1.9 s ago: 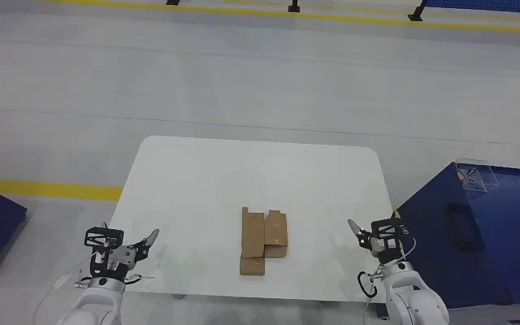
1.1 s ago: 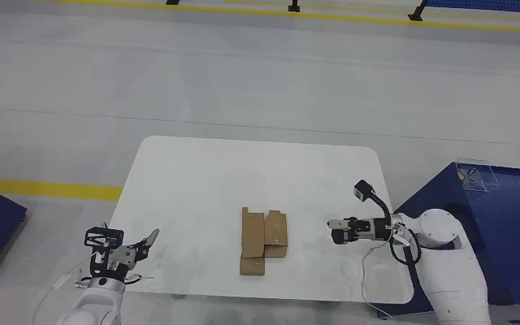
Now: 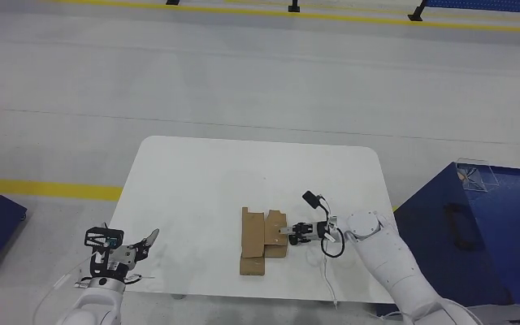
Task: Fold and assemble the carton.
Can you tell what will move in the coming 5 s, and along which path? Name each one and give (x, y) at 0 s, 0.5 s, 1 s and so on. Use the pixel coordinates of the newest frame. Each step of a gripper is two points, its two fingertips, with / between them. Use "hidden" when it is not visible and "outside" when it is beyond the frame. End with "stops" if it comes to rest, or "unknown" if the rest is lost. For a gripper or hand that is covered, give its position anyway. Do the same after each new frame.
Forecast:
brown cardboard carton: (262, 240) (260, 239) (262, 227) (291, 212) (295, 212) (297, 212) (341, 198) (376, 181) (367, 166) (383, 151) (408, 145)
robot's right gripper: (278, 230)/(289, 237) (270, 235)/(278, 239) (274, 224)/(274, 224) (318, 217)/(318, 216) (324, 222)/(324, 222) (324, 222)/(324, 222) (349, 220)/(348, 220) (365, 189)/(364, 190) (372, 186)/(372, 187) (367, 171)/(367, 172) (333, 176)/(333, 177)

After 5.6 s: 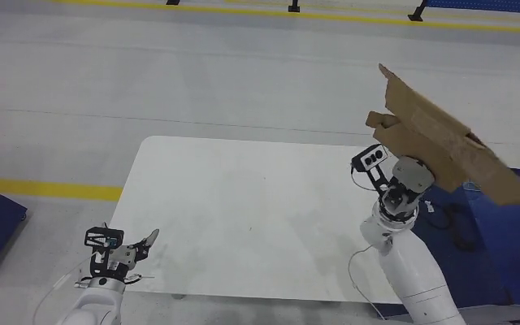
brown cardboard carton: (439, 139) (366, 165) (380, 156) (394, 148) (357, 177) (329, 184) (318, 192) (324, 204) (380, 209) (381, 187) (413, 161)
robot's right gripper: (427, 160)/(426, 160) (397, 185)/(396, 185) (411, 173)/(410, 172) (416, 166)/(416, 165) (379, 200)/(379, 199) (355, 197)/(356, 196) (342, 203)/(343, 202) (345, 217)/(345, 216) (411, 226)/(411, 225) (404, 214)/(403, 214) (403, 215)/(402, 215)

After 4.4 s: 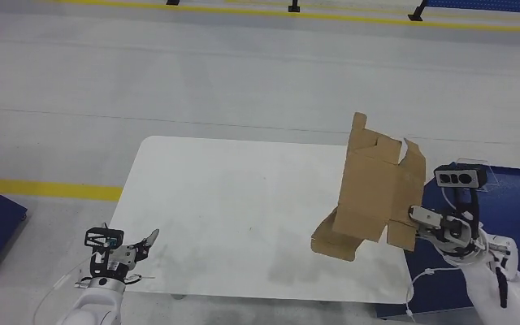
brown cardboard carton: (375, 192) (406, 166) (438, 141) (394, 150) (431, 154) (327, 214) (300, 242) (280, 261) (269, 265) (259, 262) (257, 257)
robot's left gripper: (107, 224)/(160, 230) (107, 224)/(160, 230) (107, 224)/(160, 230) (107, 224)/(160, 230) (107, 224)/(160, 230) (107, 224)/(160, 230) (141, 220)/(182, 226) (220, 253)/(222, 235) (240, 263)/(245, 255) (241, 257)/(241, 257) (228, 232)/(228, 232)
robot's right gripper: (409, 210)/(408, 210) (401, 214)/(400, 214) (499, 168)/(499, 168) (393, 174)/(394, 175) (433, 167)/(432, 168) (353, 222)/(353, 223) (331, 239)/(331, 239) (305, 263)/(304, 263) (288, 264)/(287, 264) (279, 261)/(278, 263) (292, 245)/(285, 252)

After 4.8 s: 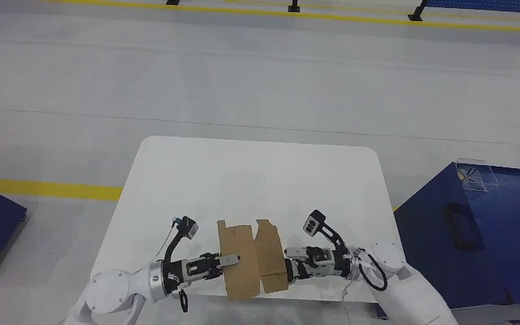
brown cardboard carton: (253, 260) (263, 252) (274, 243) (275, 237) (271, 233) (268, 244) (268, 272) (270, 285) (269, 282) (271, 279) (277, 279)
robot's left gripper: (240, 257)/(240, 256) (230, 215)/(230, 214) (262, 233)/(261, 232) (260, 229)/(259, 228) (261, 229)/(260, 229) (213, 203)/(179, 178) (245, 218)/(214, 190) (267, 248)/(254, 208) (267, 247)/(255, 208) (239, 218)/(243, 206) (229, 239)/(260, 257)
robot's right gripper: (288, 249)/(277, 272) (307, 262)/(303, 233) (302, 274)/(293, 241) (283, 269)/(279, 251) (277, 256)/(277, 256) (283, 261)/(283, 260) (280, 292)/(280, 292) (280, 308)/(280, 307) (281, 303)/(281, 303) (287, 292)/(287, 292) (302, 282)/(302, 282)

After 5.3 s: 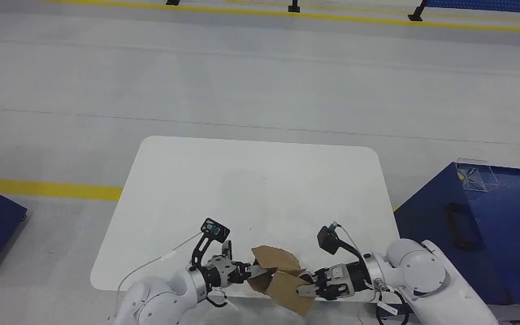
brown cardboard carton: (281, 279) (275, 282) (277, 283) (270, 277) (263, 266) (262, 262) (271, 234) (269, 230) (268, 221) stops
robot's left gripper: (235, 247)/(269, 268) (241, 254)/(277, 277) (248, 258)/(275, 274) (265, 261)/(266, 261) (260, 252)/(260, 252) (264, 251)/(264, 251) (277, 248)/(278, 248) (280, 242)/(280, 241) (277, 236)/(277, 235) (278, 235)/(278, 235) (282, 235)/(282, 235)
robot's right gripper: (296, 293)/(296, 292) (291, 298)/(291, 298) (292, 297)/(292, 297) (293, 295)/(293, 292) (312, 243)/(314, 228) (303, 231)/(318, 215) (314, 215)/(343, 203) (308, 224)/(339, 207) (288, 246)/(319, 225) (295, 233)/(326, 214) (285, 239)/(318, 215)

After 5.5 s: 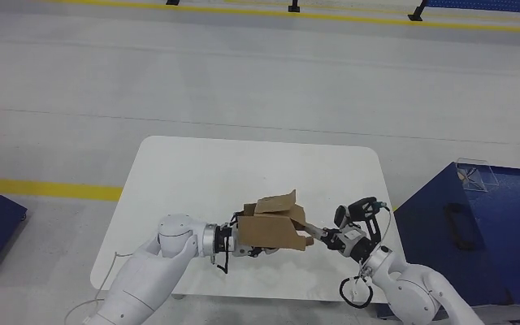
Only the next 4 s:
brown cardboard carton: (275, 223) (279, 234) (277, 233) (279, 234) (279, 237) (279, 240) (272, 230) (268, 227) (273, 231)
robot's left gripper: (284, 240)/(284, 239) (289, 253)/(290, 252) (286, 251)/(286, 250) (288, 252)/(289, 251) (290, 255)/(290, 255) (288, 254)/(288, 254) (278, 236)/(278, 235) (281, 241)/(281, 240) (282, 242)/(282, 242)
robot's right gripper: (303, 227)/(336, 211) (295, 229)/(330, 214) (316, 213)/(350, 204) (325, 226)/(356, 208) (297, 237)/(329, 217) (294, 236)/(327, 216) (311, 231)/(345, 213) (291, 239)/(327, 218) (301, 230)/(337, 212)

